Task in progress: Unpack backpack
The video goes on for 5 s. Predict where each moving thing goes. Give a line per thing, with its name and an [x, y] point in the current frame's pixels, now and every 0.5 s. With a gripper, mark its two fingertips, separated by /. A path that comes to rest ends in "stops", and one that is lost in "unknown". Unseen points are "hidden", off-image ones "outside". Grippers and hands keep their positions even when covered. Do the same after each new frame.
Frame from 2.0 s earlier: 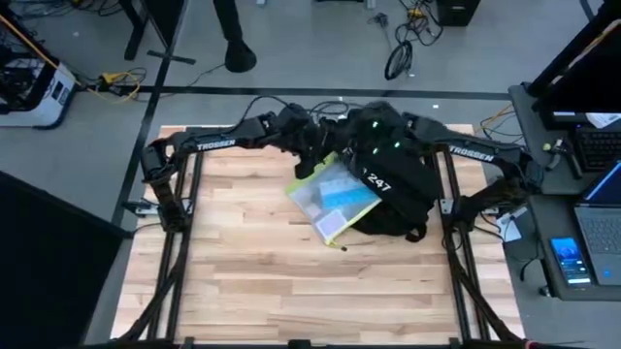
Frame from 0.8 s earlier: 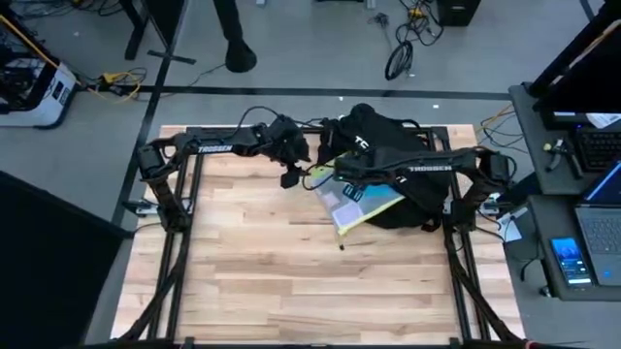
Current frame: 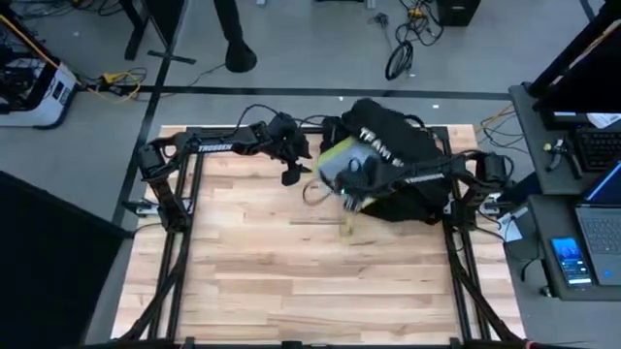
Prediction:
clear pouch with lime-green trim: [357, 174] [358, 174] [362, 169] [368, 159] [371, 157] [372, 159] [373, 161] [376, 163] stops
left gripper: [311, 172]/[310, 158] [311, 186]/[313, 172] [323, 188]/[324, 172] [336, 181]/[334, 165] [342, 174]/[341, 164] [341, 173]/[341, 163] [340, 172]/[342, 162] [344, 168]/[345, 160] [345, 170]/[345, 160] [341, 182]/[342, 167] [337, 193]/[339, 174]
right gripper: [343, 197]/[343, 188] [345, 191]/[344, 176] [355, 186]/[353, 170] [371, 163]/[372, 153] [378, 159]/[379, 150] [379, 160]/[380, 151] [379, 161]/[380, 151] [379, 160]/[380, 151] [376, 163]/[377, 154] [370, 173]/[370, 163] [364, 182]/[363, 172]

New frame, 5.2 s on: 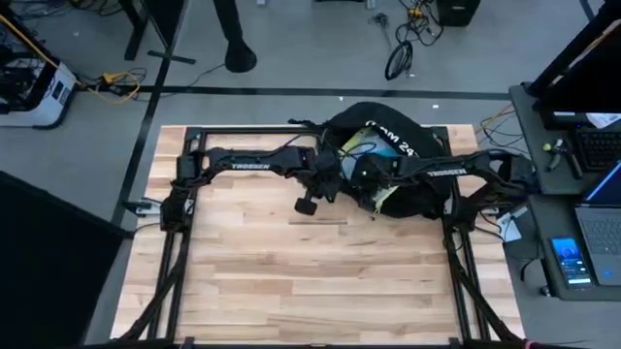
black backpack: [385, 161] [390, 156] [396, 153] stops
clear pouch with lime-green trim: [376, 167] [382, 155] [390, 144] [389, 145] [389, 145] [398, 144] [399, 147] [398, 153] [402, 153] [398, 157] [396, 160]
left gripper: [335, 199]/[338, 176] [344, 186]/[346, 167] [357, 167]/[356, 153] [354, 171]/[356, 154] [354, 190]/[356, 172] [342, 207]/[349, 179] [333, 215]/[340, 178] [329, 209]/[329, 164] [326, 202]/[327, 157] [322, 193]/[323, 152] [316, 183]/[318, 149]
right gripper: [361, 186]/[360, 176] [368, 171]/[367, 161] [374, 157]/[374, 148] [374, 157]/[374, 148] [374, 157]/[374, 148] [378, 153]/[379, 145] [378, 156]/[380, 147] [377, 163]/[378, 153] [376, 165]/[377, 147] [362, 158]/[365, 137] [349, 141]/[354, 124]

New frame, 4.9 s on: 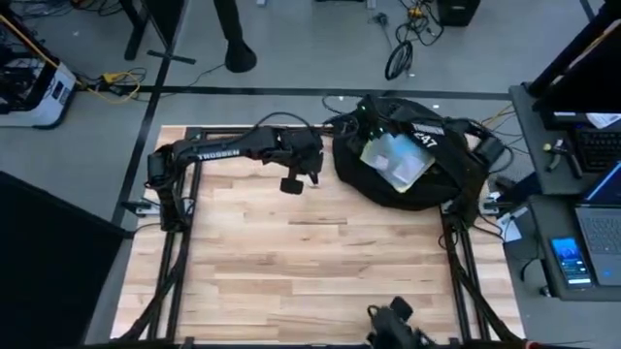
black backpack: [401, 153] [395, 161] [393, 174] [375, 195] [370, 202] [371, 201] [367, 204] [364, 207] [354, 193] [344, 180] [343, 180]
clear pouch with lime-green trim: [398, 159] [390, 167] [390, 182] [381, 204] [382, 212] [387, 210] [381, 214] [374, 213] [360, 196] [349, 180] [349, 180]
left gripper: [316, 184]/[318, 148] [314, 181]/[316, 149] [314, 181]/[316, 149] [307, 185]/[311, 157] [306, 188]/[310, 166] [312, 189]/[314, 172] [313, 188]/[315, 173] [313, 188]/[316, 173] [312, 189]/[315, 173] [316, 188]/[318, 171] [327, 188]/[328, 171]
right gripper: [350, 141]/[355, 122] [343, 145]/[347, 133] [329, 166]/[331, 156] [327, 186]/[328, 177] [343, 191]/[344, 182] [363, 188]/[365, 179] [376, 196]/[376, 181] [383, 219]/[380, 199] [373, 218]/[371, 199] [366, 202]/[365, 185] [366, 196]/[365, 180]

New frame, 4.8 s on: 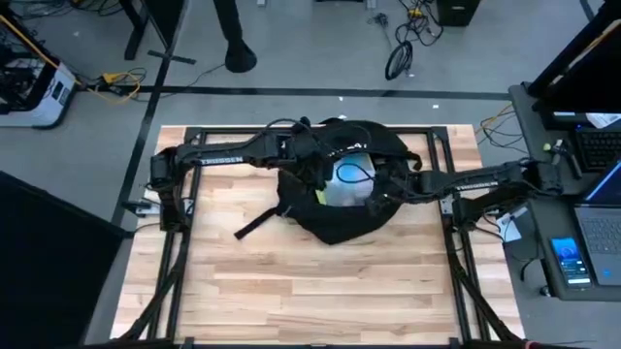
black backpack: [344, 180] [340, 179] [340, 178] [340, 178] [340, 178] [339, 178] [322, 177] [311, 179] [308, 181] stops
clear pouch with lime-green trim: [349, 180] [349, 179] [350, 178] [347, 179] [346, 180] [345, 180] [328, 176] [318, 175] [320, 179] [321, 183] [321, 185]
left gripper: [323, 187]/[324, 169] [333, 190]/[334, 174] [338, 196]/[340, 178] [345, 195]/[346, 176] [353, 209]/[356, 189] [357, 215]/[360, 198] [353, 217]/[357, 201] [350, 221]/[354, 206] [341, 215]/[345, 191] [331, 199]/[333, 172] [323, 177]/[323, 161]
right gripper: [370, 198]/[369, 180] [360, 195]/[358, 180] [352, 191]/[350, 175] [363, 195]/[362, 178] [370, 196]/[368, 181] [365, 195]/[364, 185] [348, 190]/[347, 182] [339, 177]/[338, 170] [350, 166]/[350, 157] [354, 160]/[354, 151] [350, 161]/[350, 152]

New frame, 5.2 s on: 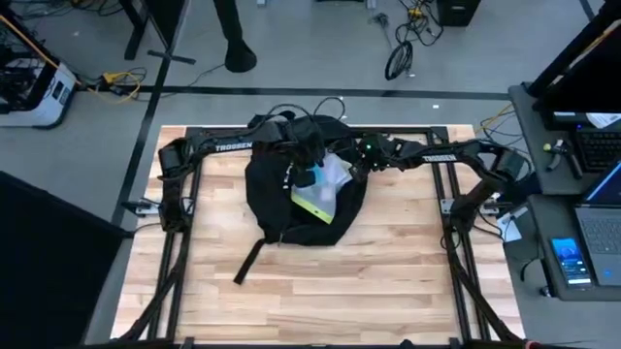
clear pouch with lime-green trim: [320, 185] [322, 185] [318, 183] [317, 183] [316, 183] [313, 180] [313, 198] stops
left gripper: [321, 169]/[319, 160] [315, 175]/[314, 167] [311, 174]/[310, 167] [310, 174]/[310, 167] [310, 174]/[310, 168] [310, 178]/[310, 171] [307, 185]/[309, 174] [288, 184]/[291, 169] [257, 230]/[267, 211] [249, 255]/[260, 239] [251, 248]/[259, 234]
right gripper: [348, 162]/[348, 153] [354, 158]/[353, 146] [348, 173]/[346, 154] [343, 186]/[340, 167] [338, 199]/[335, 181] [343, 192]/[341, 181] [328, 175]/[327, 166] [325, 174]/[324, 164] [315, 181]/[314, 172] [306, 193]/[304, 183] [304, 192]/[302, 182]

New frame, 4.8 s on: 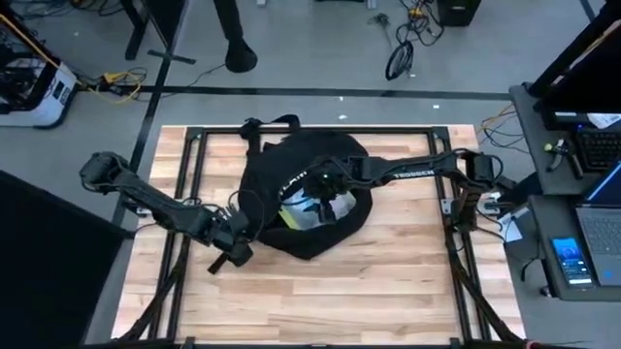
clear pouch with lime-green trim: [315, 200] [315, 199] [321, 198] [326, 195] stops
left gripper: [249, 249]/[259, 235] [253, 245]/[260, 234] [265, 239]/[268, 232] [267, 235]/[269, 230] stops
right gripper: [305, 192]/[303, 182] [303, 192]/[301, 182] [301, 193]/[299, 184] [295, 210]/[293, 198] [288, 227]/[285, 214] [281, 234]/[279, 222] [277, 232]/[276, 223] stops

